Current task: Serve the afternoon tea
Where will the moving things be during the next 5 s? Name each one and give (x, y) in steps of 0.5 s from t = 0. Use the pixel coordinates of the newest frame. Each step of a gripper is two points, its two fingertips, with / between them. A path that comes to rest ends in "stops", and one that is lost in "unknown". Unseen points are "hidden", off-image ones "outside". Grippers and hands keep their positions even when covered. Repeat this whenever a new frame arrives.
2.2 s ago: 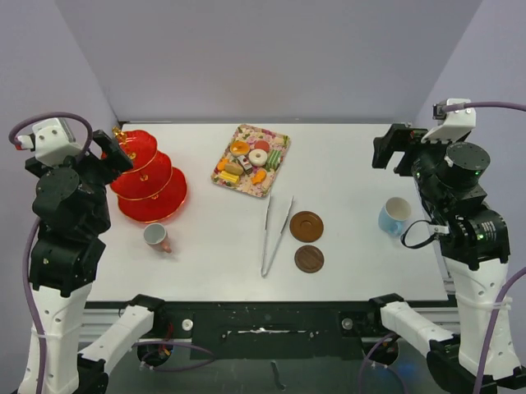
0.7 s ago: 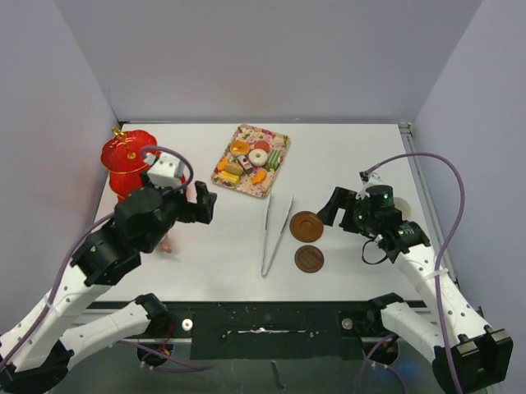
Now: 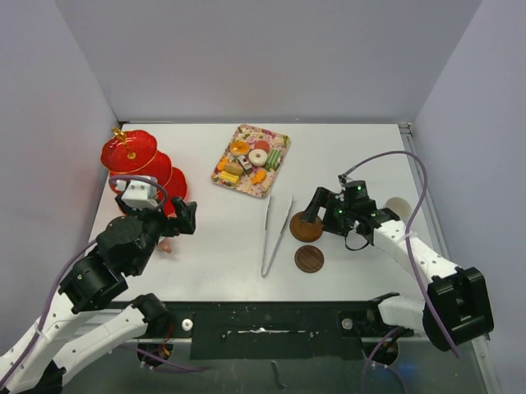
light brown wooden saucer: (307, 227) (307, 227) (311, 230) (336, 238) (342, 240) (342, 240) (353, 256) (358, 260) stops
robot's left gripper: (160, 199)/(196, 202) (162, 215)/(196, 217) (157, 215)/(191, 215) (160, 214)/(194, 215) (159, 214)/(193, 215) (158, 214)/(192, 215) (157, 214)/(192, 215) (156, 214)/(191, 214) (157, 214)/(191, 214) (162, 213)/(196, 214) (158, 211)/(192, 211)
robot's right gripper: (299, 218)/(323, 228) (289, 219)/(313, 228) (298, 222)/(324, 230) (326, 235)/(352, 250) (314, 213)/(341, 225) (304, 210)/(330, 218) (311, 231)/(337, 239) (314, 234)/(341, 244) (279, 196)/(307, 201) (279, 177)/(307, 181) (276, 172)/(302, 177)

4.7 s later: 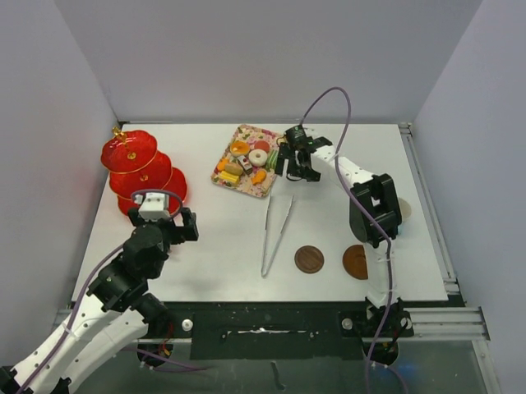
floral tray of pastries: (251, 160) (251, 160) (262, 162) (289, 168) (311, 172) (318, 173) stops
metal tongs: (275, 234) (275, 234) (280, 236) (287, 240) stops
orange glazed donut: (239, 148) (239, 148) (249, 150) (275, 157) (296, 162) (302, 163) stops
robot's left gripper: (160, 212)/(194, 213) (158, 211)/(192, 211) (159, 211)/(192, 211) (160, 211)/(194, 211) (165, 212)/(198, 213) (179, 202)/(211, 203) (186, 162)/(213, 165) (97, 132)/(132, 121) (80, 141)/(112, 128) (89, 127)/(119, 116) (116, 132)/(125, 130)
robot's right gripper: (281, 175)/(308, 180) (275, 176)/(301, 181) (283, 174)/(309, 179) (320, 180)/(347, 185) (345, 186)/(372, 190) (336, 176)/(365, 180) (329, 183)/(358, 190) (322, 183)/(350, 191) (317, 185)/(344, 194) (315, 190)/(342, 199) (315, 193)/(342, 203)

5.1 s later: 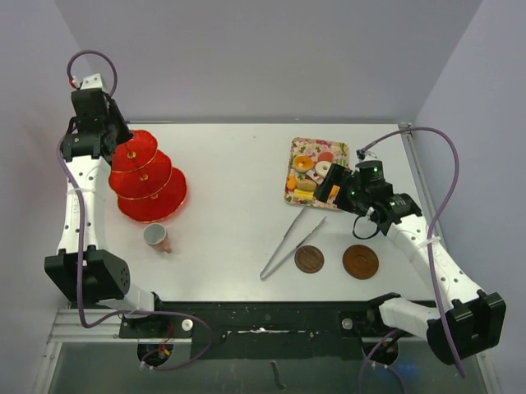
red three-tier cake stand: (145, 178) (154, 176) (210, 178) (207, 179) (203, 180) stops
metal tongs: (289, 242) (289, 242) (289, 242) (289, 242) (289, 242) (288, 242) (285, 242) (280, 246) (271, 251) stops
robot's left gripper: (118, 132)/(124, 130) (135, 130)/(137, 129) (186, 131)/(188, 131) (198, 132)/(200, 132) (184, 133)/(198, 134) (166, 127)/(192, 129) (146, 154)/(173, 155) (191, 205)/(208, 210) (195, 213)/(211, 218) (195, 218)/(211, 222) (182, 214)/(200, 216)
robot's right gripper: (315, 194)/(342, 203) (315, 194)/(342, 204) (308, 203)/(335, 212) (279, 241)/(309, 249) (265, 241)/(293, 253) (270, 241)/(295, 257) (271, 242)/(288, 256) (266, 252)/(279, 259) (264, 263)/(279, 263) (260, 259)/(290, 257) (254, 261)/(283, 258)

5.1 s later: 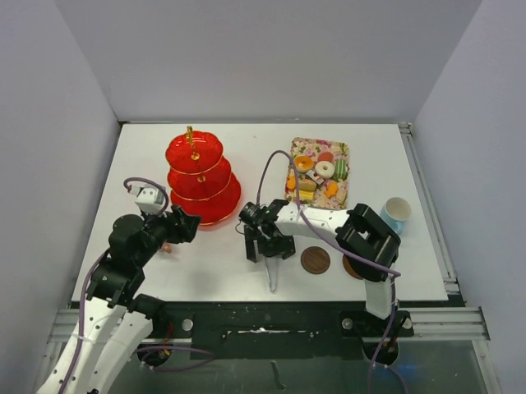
metal tongs: (269, 249) (269, 249) (269, 249) (270, 248) (272, 244) (276, 235) (277, 230) (274, 222) (286, 210) (312, 199) (325, 193)
robot's right gripper: (256, 261)/(284, 258) (258, 261)/(282, 258) (261, 260)/(278, 258) (259, 257)/(282, 256) (265, 254)/(276, 253) (272, 238)/(282, 236) (268, 231)/(279, 230) (265, 243)/(277, 241) (273, 226)/(286, 225) (316, 203)/(330, 205) (316, 202)/(329, 204)

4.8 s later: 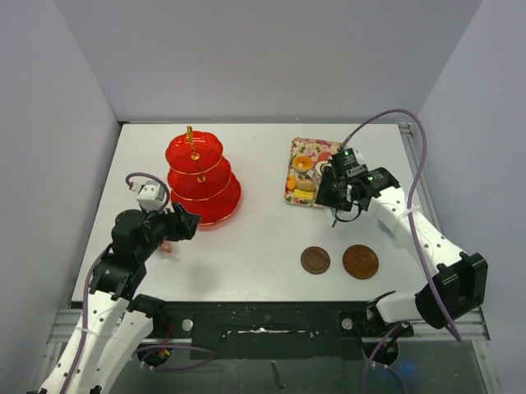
metal tongs: (327, 194) (322, 191) (317, 175) (315, 172) (314, 169) (314, 168) (304, 171) (284, 176) (264, 188) (255, 193) (248, 196)
orange glazed donut: (302, 163) (302, 163) (302, 163) (302, 163) (302, 163) (302, 163) (292, 162) (273, 160) (251, 172) (239, 178) (233, 181)
robot's left gripper: (181, 213)/(199, 215) (181, 213)/(199, 215) (180, 213)/(198, 215) (180, 213)/(199, 215) (180, 213)/(199, 215) (180, 213)/(198, 215) (178, 213)/(197, 214) (166, 212)/(187, 210) (151, 213)/(174, 207) stops
robot's right gripper: (317, 203)/(331, 206) (314, 201)/(327, 203) (310, 182)/(324, 183) (308, 175)/(324, 176) (306, 180)/(322, 179) (307, 177)/(320, 177) (306, 171)/(319, 170) (285, 175)/(297, 174) (261, 196)/(274, 194) (248, 200)/(260, 199) (242, 202)/(253, 200)

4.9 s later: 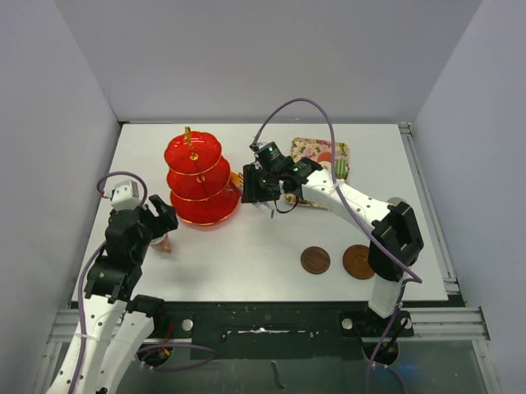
metal tongs: (249, 195) (244, 198) (240, 200) (236, 201) (233, 199) (235, 198) (237, 197) (245, 199) (257, 203) (281, 201) (309, 194)
robot's right gripper: (243, 201)/(255, 200) (239, 206)/(250, 202) (234, 202)/(245, 198) (230, 207)/(240, 202) (229, 206)/(242, 201) (228, 205)/(242, 200) (230, 205)/(245, 200) (237, 210)/(251, 206) (246, 211)/(259, 208) (276, 205)/(287, 205) (312, 195)/(324, 198)

